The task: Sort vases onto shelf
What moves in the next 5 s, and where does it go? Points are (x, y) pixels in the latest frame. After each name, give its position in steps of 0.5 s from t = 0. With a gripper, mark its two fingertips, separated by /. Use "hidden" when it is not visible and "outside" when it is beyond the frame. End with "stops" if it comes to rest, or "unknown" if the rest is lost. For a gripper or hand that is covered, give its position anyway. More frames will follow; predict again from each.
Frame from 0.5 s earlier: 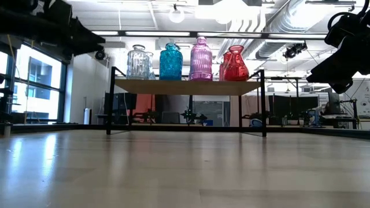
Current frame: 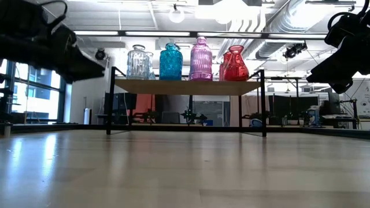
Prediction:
robot's left gripper: (105, 74)/(106, 70) (104, 81)/(104, 77) stops
robot's right gripper: (311, 73)/(308, 78) (311, 73)/(308, 78) (312, 73)/(308, 78) (303, 88)/(302, 91) (295, 92)/(295, 95) (294, 77)/(294, 81) (290, 81)/(291, 85) stops

